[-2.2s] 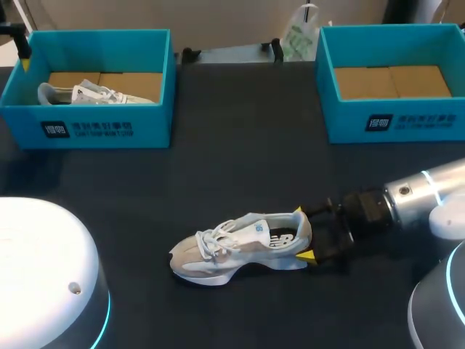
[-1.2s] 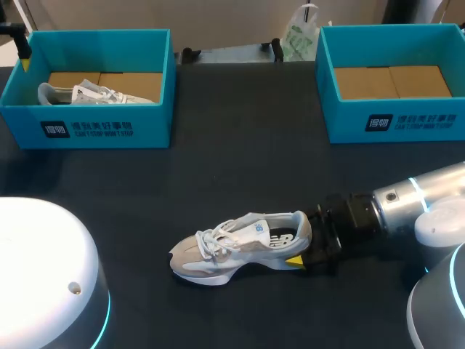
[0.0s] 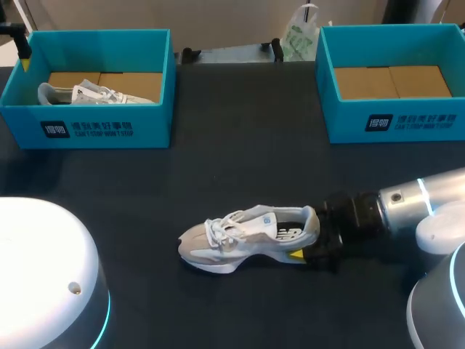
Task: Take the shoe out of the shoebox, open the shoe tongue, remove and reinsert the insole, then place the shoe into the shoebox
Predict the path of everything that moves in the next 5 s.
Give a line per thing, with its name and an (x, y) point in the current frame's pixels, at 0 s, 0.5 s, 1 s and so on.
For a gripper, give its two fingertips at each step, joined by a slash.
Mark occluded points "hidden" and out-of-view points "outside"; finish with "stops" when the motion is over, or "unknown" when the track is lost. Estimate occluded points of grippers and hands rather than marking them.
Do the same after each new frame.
robot's left gripper: (24, 69)/outside (24, 69)/outside (27, 72)/outside (50, 75)/(9, 87) (48, 79)/(16, 98) (67, 106)/(53, 129) (65, 115)/(67, 138) (103, 133)/(124, 149) (112, 136)/(141, 149) (145, 158)/(185, 165) (150, 163)/(192, 168)

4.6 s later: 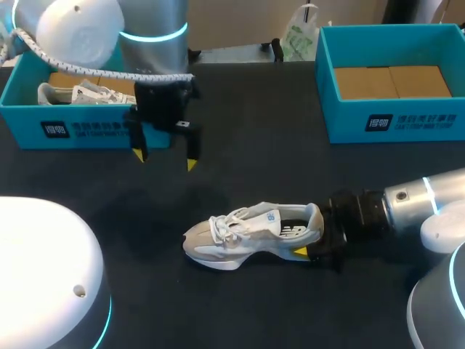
robot's left gripper: (147, 159)/(188, 167) (157, 167)/(199, 172) (188, 184)/(231, 187) (201, 191)/(244, 192) (224, 199)/(268, 199) (237, 213)/(280, 213) (244, 219)/(284, 221) (241, 224)/(279, 228) (247, 221)/(266, 224) (251, 217)/(253, 217) (239, 210)/(241, 210)

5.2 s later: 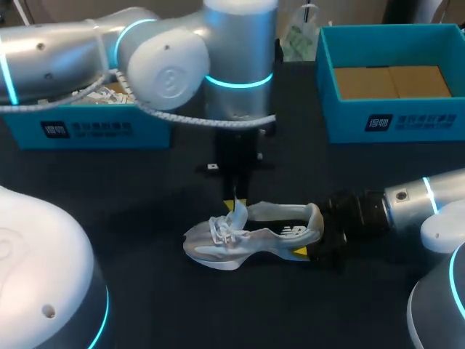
robot's left gripper: (234, 209)/(236, 209) (218, 216)/(220, 216) (208, 221)/(211, 220) (202, 213)/(234, 203) (221, 200)/(252, 195) (242, 188)/(258, 191) (254, 191)/(254, 192) (267, 204)/(267, 204) (277, 214)/(277, 214) (283, 222)/(283, 222) (284, 226)/(284, 226)

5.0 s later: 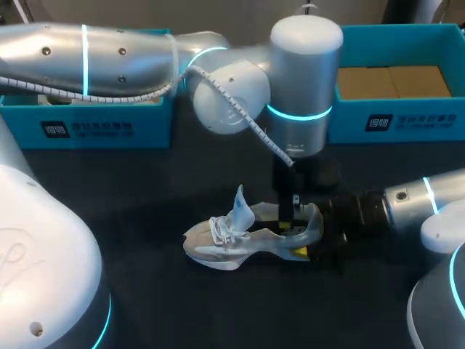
blue and black insole: (256, 236) (256, 236) (256, 236) (256, 236) (256, 236) (256, 234) (257, 230) (258, 227) (258, 224) (259, 221) (265, 220)
robot's left gripper: (284, 226)/(284, 226) (278, 240)/(278, 240) (275, 245)/(275, 246) (275, 247)/(275, 249) (274, 237)/(275, 250) (277, 232)/(277, 234) (280, 229)/(280, 230) (273, 218)/(273, 219) (270, 211)/(270, 212) (267, 207)/(267, 208) (281, 205)/(282, 206)

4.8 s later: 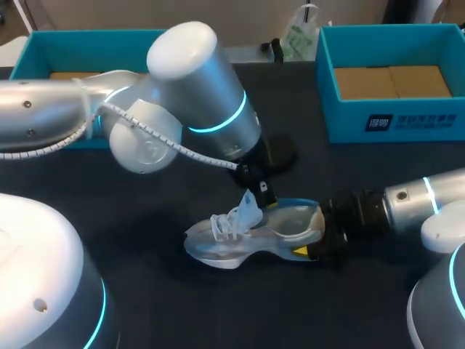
blue and black insole: (260, 220) (273, 220) (275, 220) (276, 221) (277, 222) hidden hidden hidden hidden hidden (292, 212)
robot's left gripper: (273, 205)/(273, 206) (293, 211)/(293, 213) (292, 199)/(299, 224) (289, 200)/(296, 224) (292, 207)/(301, 232) (289, 204)/(300, 230) (288, 206)/(299, 231) (289, 205)/(298, 224) (292, 208)/(298, 223) (290, 210)/(292, 216) (302, 208)/(303, 210)

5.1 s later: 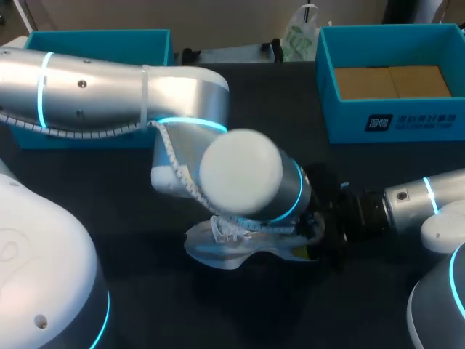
blue and black insole: (292, 212) (312, 190) (327, 166) (319, 130) (307, 105) (292, 85) (285, 80) (265, 87) (244, 92) (239, 95) (239, 95)
robot's left gripper: (306, 206)/(307, 208) (330, 190)/(331, 191) (353, 158)/(354, 159) (351, 120)/(352, 121) (335, 107)/(335, 108) (322, 58)/(322, 59) (304, 61)/(304, 62) (284, 69)/(284, 70) (252, 81)/(252, 83) (248, 79)/(248, 80) (248, 78)/(248, 79)

